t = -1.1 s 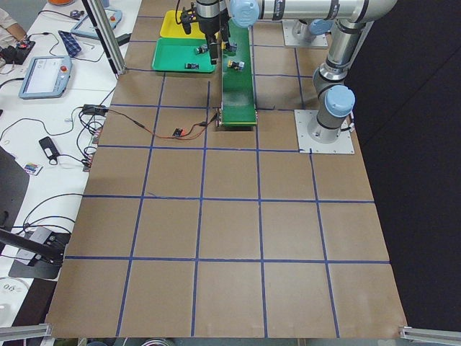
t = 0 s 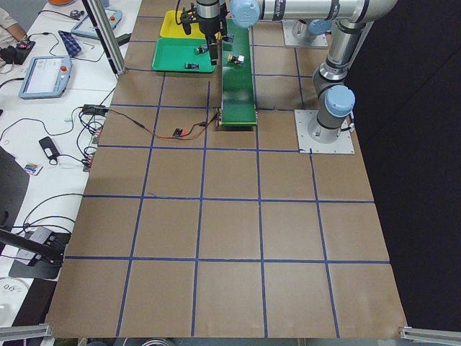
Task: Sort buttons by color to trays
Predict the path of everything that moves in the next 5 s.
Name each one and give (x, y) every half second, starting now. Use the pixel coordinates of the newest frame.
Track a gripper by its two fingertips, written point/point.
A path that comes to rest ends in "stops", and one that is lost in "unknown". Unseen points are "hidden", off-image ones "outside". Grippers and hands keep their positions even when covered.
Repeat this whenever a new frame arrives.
yellow-capped push button: (236, 59) (236, 57) (236, 54) (235, 52) (235, 50) (235, 48) (235, 46) (235, 44) (234, 42) (233, 40) hidden
robot's right gripper: (227, 41)/(227, 38) (204, 20)/(205, 17) (190, 17)/(192, 13) (195, 7)/outside (214, 16)/(219, 7) (224, 32)/(228, 24) (230, 41)/(234, 33) (235, 47)/(239, 39) (237, 47)/(239, 43) (228, 39)/(230, 35) (200, 19)/(203, 15)

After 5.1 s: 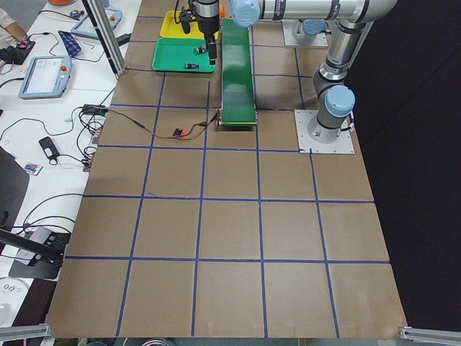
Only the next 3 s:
robot's right gripper: (196, 17)/(198, 14) (187, 27)/(190, 23) (194, 13)/(198, 4) outside outside outside outside

